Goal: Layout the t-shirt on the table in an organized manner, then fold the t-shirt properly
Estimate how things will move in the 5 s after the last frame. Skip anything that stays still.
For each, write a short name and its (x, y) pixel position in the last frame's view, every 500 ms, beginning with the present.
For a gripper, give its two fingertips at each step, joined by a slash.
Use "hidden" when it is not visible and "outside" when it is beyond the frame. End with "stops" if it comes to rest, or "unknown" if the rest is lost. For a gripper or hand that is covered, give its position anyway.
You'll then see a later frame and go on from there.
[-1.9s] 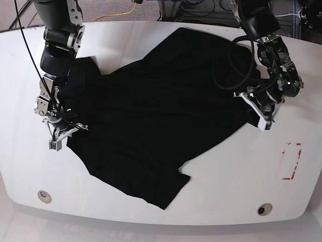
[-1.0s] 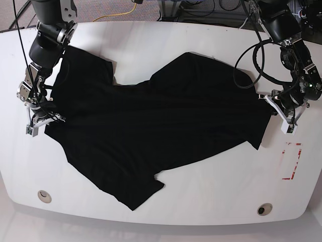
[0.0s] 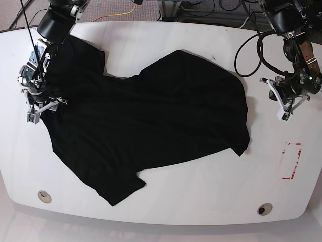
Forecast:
robot's left gripper: (270, 100)/(270, 100) (246, 112)/(245, 112) (232, 117)/(231, 116) (232, 118)/(232, 118) (203, 99)/(202, 98) (215, 82)/(215, 81) (216, 89)/(206, 71) (211, 88)/(202, 72) (197, 80)/(190, 63) (194, 80)/(187, 63) (192, 71)/(188, 59)
robot's right gripper: (56, 115)/(45, 111) (54, 134)/(29, 127) (90, 129)/(60, 135) (121, 116)/(91, 125) (113, 116)/(83, 124) (114, 112)/(85, 121) stops

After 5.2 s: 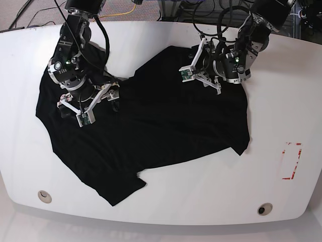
black t-shirt: (136, 113) (138, 110) (140, 107) (146, 103) (151, 101) (158, 100) (160, 100) (160, 100) (160, 100) (161, 101) (163, 103)
robot's left gripper: (192, 71)/(189, 58) (193, 69)/(190, 60) (202, 57)/(202, 56) (223, 59)/(222, 58) (231, 62)/(230, 61) (248, 74)/(247, 73) (250, 77)/(249, 76) (250, 76)/(249, 75) (249, 76)/(249, 75) (256, 82)/(255, 81) (266, 91)/(265, 90)
robot's right gripper: (116, 112)/(87, 120) (116, 112)/(86, 120) (115, 112)/(85, 120) (97, 114)/(68, 116) (78, 103)/(52, 101) (71, 95)/(49, 88) (74, 80)/(55, 72) (85, 66)/(66, 58) (102, 68)/(83, 63) (93, 63)/(92, 63) (91, 65)/(91, 65)

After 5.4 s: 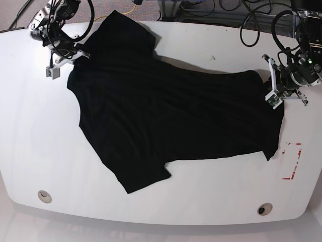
black t-shirt: (165, 105) (168, 104) (170, 103) (169, 100) stops
robot's left gripper: (269, 92)/(269, 92) (284, 98)/(284, 97) (280, 95)/(278, 93) (281, 81)/(272, 73) (295, 83)/(285, 76) (276, 94)/(261, 86) (265, 101)/(250, 91) (273, 96)/(259, 89) (273, 95)/(259, 89) (269, 91)/(256, 84) (264, 88)/(260, 86)
robot's right gripper: (83, 68)/(83, 67) (85, 71)/(85, 70) (85, 68)/(84, 68) (83, 72)/(82, 72) (83, 76)/(82, 76) stops

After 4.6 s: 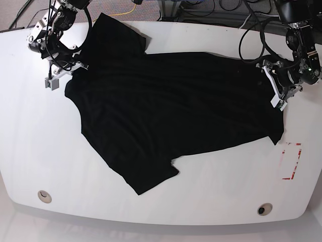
robot's left gripper: (269, 91)/(255, 84) (263, 88)/(261, 87) (266, 91)/(263, 90) (266, 86)/(263, 85) (272, 77)/(268, 74) (285, 65)/(274, 57) (296, 88)/(285, 81) (274, 108)/(264, 100) (264, 106)/(249, 92) (265, 92)/(250, 80) (264, 90)/(249, 78)

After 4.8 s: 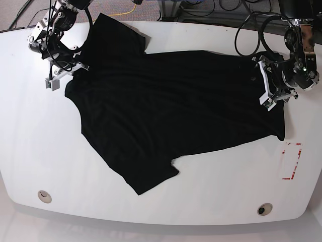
black t-shirt: (170, 99) (170, 99) (170, 99) (170, 99) (170, 98) (172, 96) (179, 88) (180, 86) (179, 84) stops
robot's left gripper: (264, 92)/(250, 80) (262, 87)/(251, 78) (257, 79)/(256, 78) (256, 81)/(256, 81) (253, 71)/(253, 71) (268, 51)/(268, 50) (276, 35)/(275, 34) (278, 33)/(271, 23) (284, 38)/(274, 23) (294, 60)/(283, 45) (317, 86)/(302, 75)

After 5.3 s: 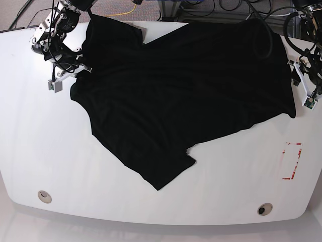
black t-shirt: (178, 85) (178, 85) (178, 85) (178, 85) (178, 85) (177, 86) (172, 92) (168, 97) (165, 100) stops
robot's left gripper: (312, 94)/(296, 86) (307, 99)/(290, 95) (311, 105)/(296, 105) (299, 104)/(285, 105) (291, 109)/(278, 111) (280, 114)/(279, 114) (272, 134)/(271, 134) (267, 147)/(266, 147) (262, 150)/(261, 150) (264, 154)/(264, 154) (270, 157)/(269, 156)
robot's right gripper: (86, 80)/(86, 80) (86, 80)/(85, 80) (86, 80)/(85, 80) (86, 80)/(85, 80) (86, 80)/(85, 79) (86, 79)/(85, 79) (86, 79)/(85, 79) (76, 78)/(76, 77) (71, 76)/(71, 75) (70, 73)/(69, 72) (72, 73)/(64, 68)

